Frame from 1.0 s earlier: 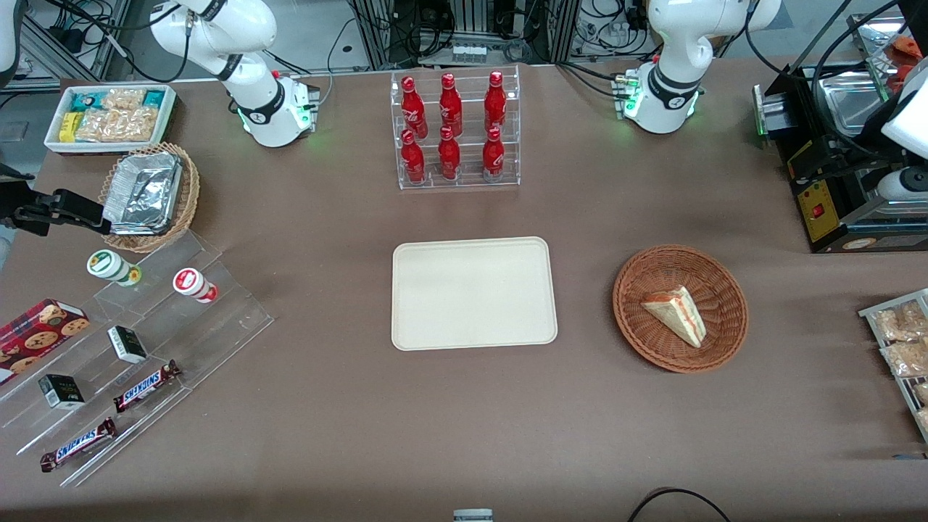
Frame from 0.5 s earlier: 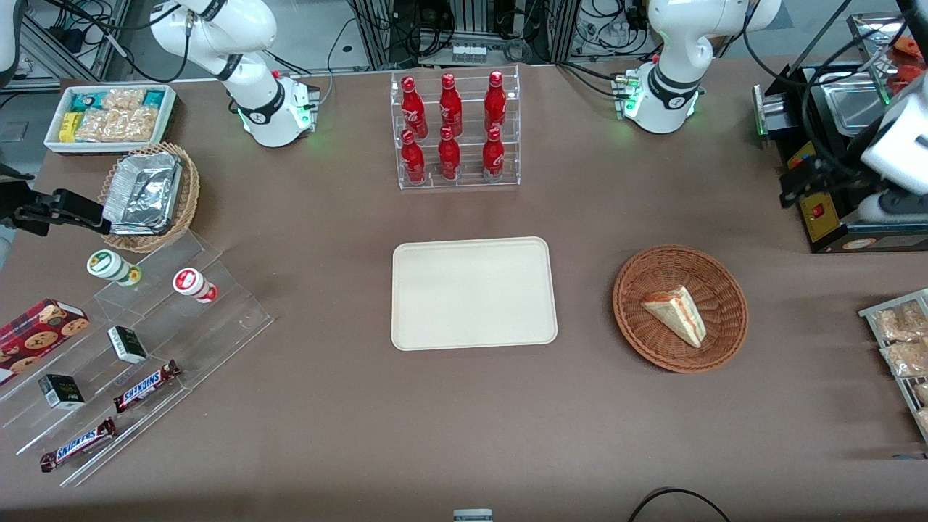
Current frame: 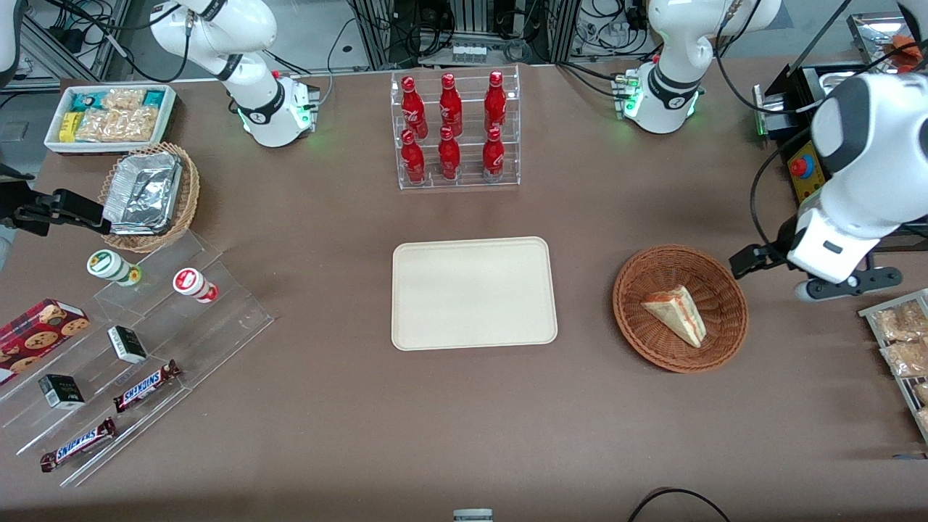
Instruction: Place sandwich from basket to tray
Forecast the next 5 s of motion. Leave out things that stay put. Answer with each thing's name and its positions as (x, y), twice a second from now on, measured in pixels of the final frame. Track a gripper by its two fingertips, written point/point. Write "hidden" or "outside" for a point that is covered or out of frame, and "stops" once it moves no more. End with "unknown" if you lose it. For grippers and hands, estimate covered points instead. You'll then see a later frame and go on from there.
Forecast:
triangular sandwich: (677, 315) (677, 315) (677, 315) (677, 315) (665, 312) (636, 304) (607, 296) (551, 291) (472, 283) (460, 274) (464, 281)
gripper: (737, 275)/(785, 265) (689, 293)/(721, 269) (675, 301)/(700, 274) (665, 306)/(690, 280) (671, 311)/(688, 292) (681, 311)/(686, 305) (658, 282)/(664, 278) (540, 266)/(546, 265) (465, 264)/(470, 263) (452, 252)/(458, 251) (460, 261)/(466, 261)

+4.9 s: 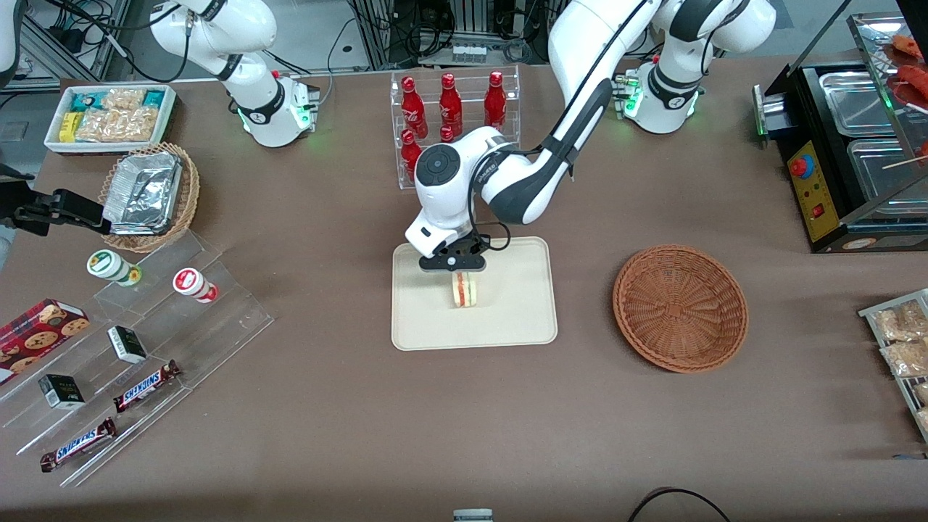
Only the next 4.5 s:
triangular sandwich: (463, 278) (468, 290) (473, 297) stops
gripper: (460, 260)/(465, 260) (465, 273)/(470, 273) (467, 283)/(473, 283) (451, 279)/(484, 278) (478, 246)/(526, 239) (593, 218)/(649, 209) (710, 210)/(773, 210) (772, 210)/(837, 217) (804, 207)/(869, 219) (787, 210)/(850, 218)

